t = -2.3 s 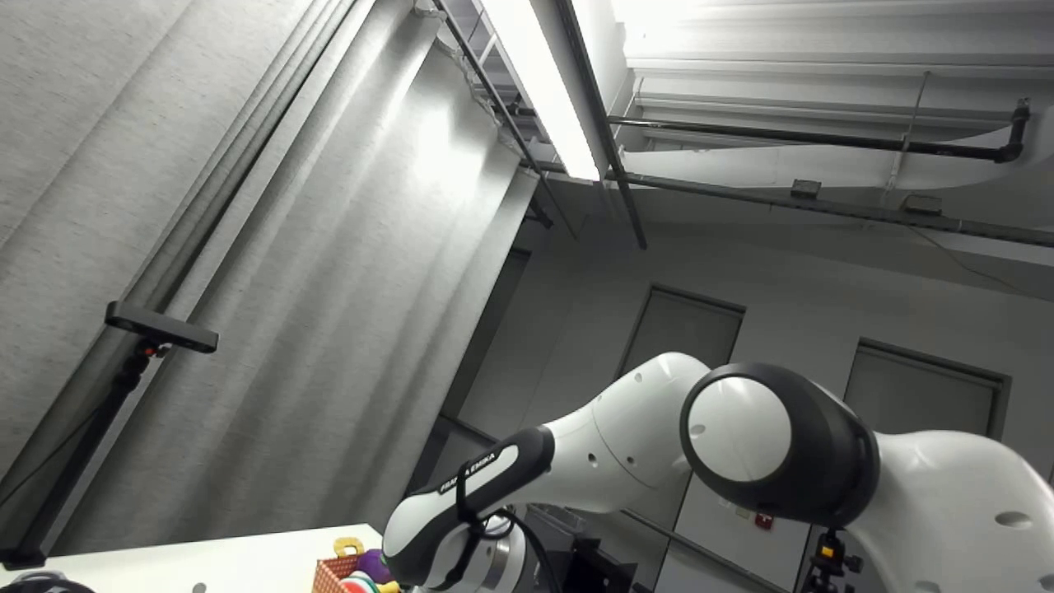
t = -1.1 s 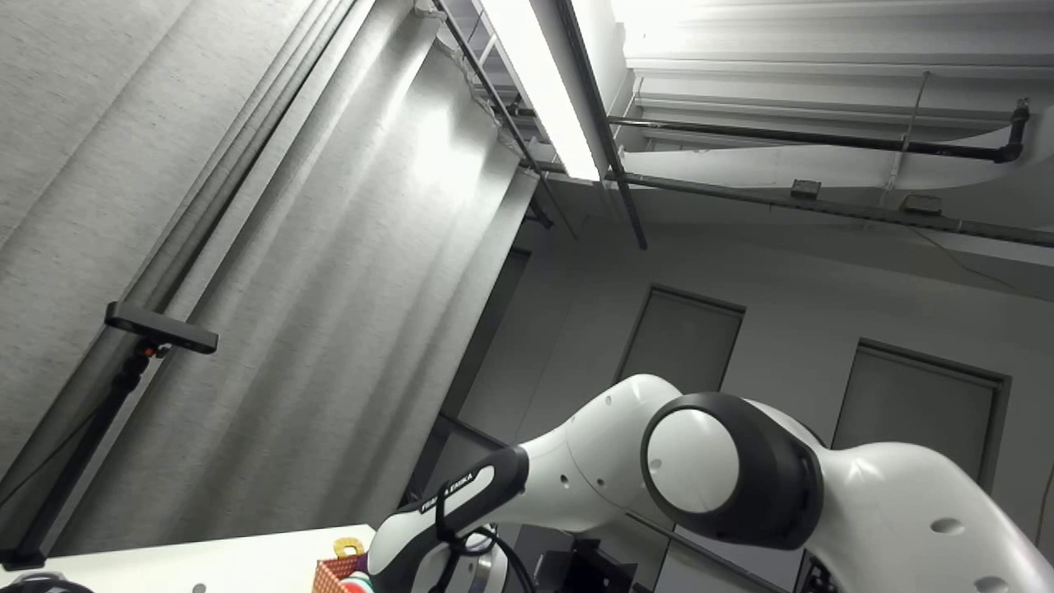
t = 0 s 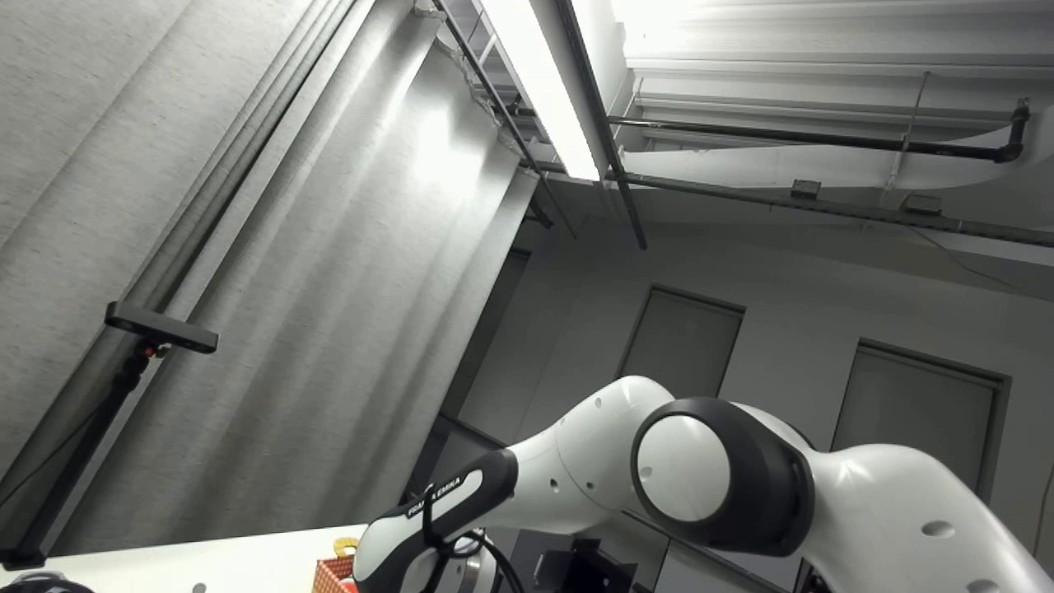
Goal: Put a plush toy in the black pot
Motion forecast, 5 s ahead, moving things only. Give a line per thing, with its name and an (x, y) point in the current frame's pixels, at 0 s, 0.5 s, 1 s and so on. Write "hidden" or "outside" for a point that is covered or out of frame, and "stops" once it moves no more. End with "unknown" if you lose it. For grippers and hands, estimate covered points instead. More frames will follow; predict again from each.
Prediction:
green and orange plush toy: hidden hidden hidden hidden hidden (405, 583) (386, 584) (362, 586) (348, 586) hidden hidden

